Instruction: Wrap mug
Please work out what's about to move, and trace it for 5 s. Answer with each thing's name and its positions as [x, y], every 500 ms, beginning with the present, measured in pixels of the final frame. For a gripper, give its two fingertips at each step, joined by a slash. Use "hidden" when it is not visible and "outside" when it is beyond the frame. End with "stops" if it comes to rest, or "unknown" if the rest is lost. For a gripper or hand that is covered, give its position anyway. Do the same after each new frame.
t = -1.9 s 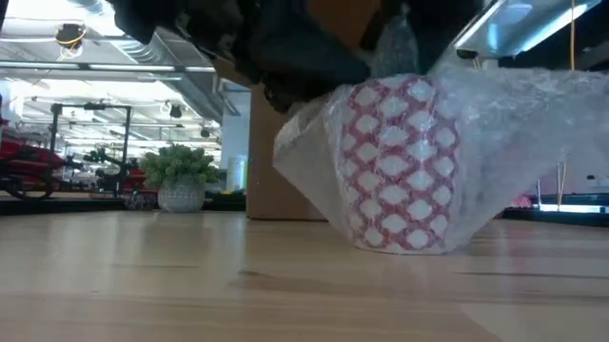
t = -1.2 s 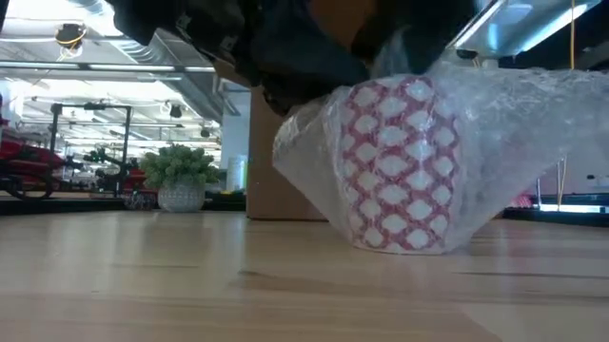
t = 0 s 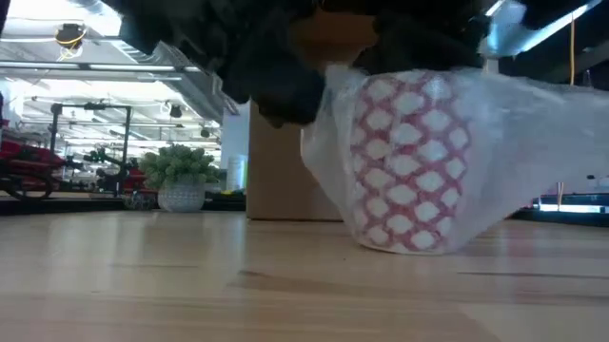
red and white patterned mug: [408, 162] [392, 162] [375, 162] [361, 163] [358, 163] [357, 164] [366, 165] [369, 166] stops
bubble wrap sheet: [442, 152] [415, 151] [389, 150] [369, 150] [370, 152] [372, 154] [378, 156] stops
left gripper: [324, 89]/[314, 112] [316, 89]/[306, 106] [308, 89]/[298, 101] [303, 89]/[294, 96] [317, 85]/[308, 94] [331, 83]/[321, 92] [342, 83]/[333, 92] [346, 84]/[336, 92] stops
right gripper: [404, 100]/[390, 95] [390, 97]/[377, 92] [377, 95]/[363, 88] [365, 92]/[351, 85] [360, 89]/[348, 81] [359, 84]/[348, 77] [372, 79]/[363, 71] [392, 96]/[380, 90] [386, 83]/[375, 74] [385, 105]/[374, 98] [382, 110]/[370, 104]

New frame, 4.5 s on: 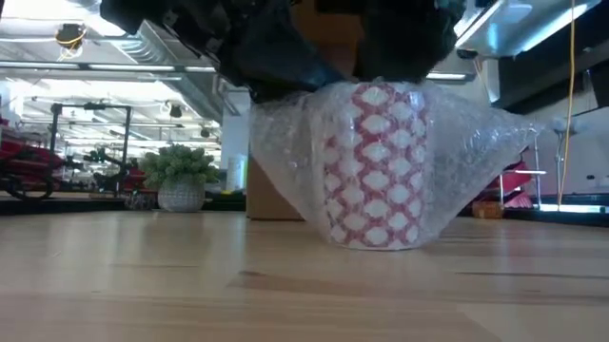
red and white patterned mug: [374, 166] [373, 166] [371, 165] [370, 165] [369, 165] [370, 165] [373, 166] [375, 166] [380, 165] [368, 103] [343, 11]
bubble wrap sheet: [383, 159] [383, 159] [379, 157] [378, 156] [376, 156] [376, 157] [377, 159] [379, 160] [385, 158] [382, 97] [366, 8]
left gripper: [350, 85]/[340, 94] [350, 85]/[340, 94] [345, 86]/[336, 94] [342, 86]/[334, 94] [341, 86]/[333, 94] [338, 80]/[324, 87] [332, 68]/[305, 70] [296, 85]/[270, 55] [268, 89]/[252, 50] [264, 69]/[249, 49] outside
right gripper: [385, 105]/[374, 98] [382, 110]/[370, 104] [390, 94]/[379, 86] [396, 87]/[384, 69] [402, 82]/[389, 52] [398, 78]/[382, 38] [379, 120]/[380, 87] [370, 141]/[380, 112] [377, 147]/[386, 119] [385, 149]/[390, 120] outside

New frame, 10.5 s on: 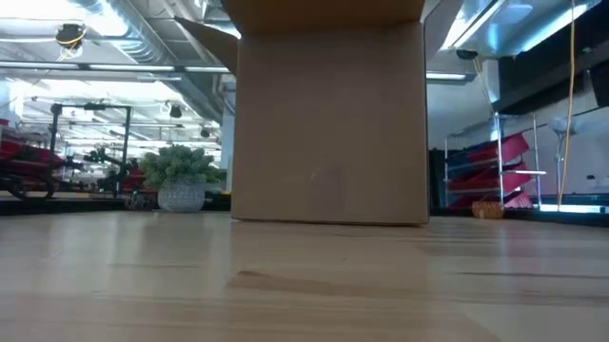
left gripper: outside outside [128, 15]/[119, 28] [137, 25]/[128, 30] [151, 19]/[142, 26] [161, 21]/[152, 27] [167, 28]/[160, 31] [155, 51]/[149, 54] [159, 70]/[153, 73] [162, 76]/[157, 78] [164, 78]/[158, 80]
right gripper: outside outside outside [501, 24]/[509, 31] [470, 44]/[477, 54] [468, 60]/[475, 69] [487, 74]/[494, 79] stops

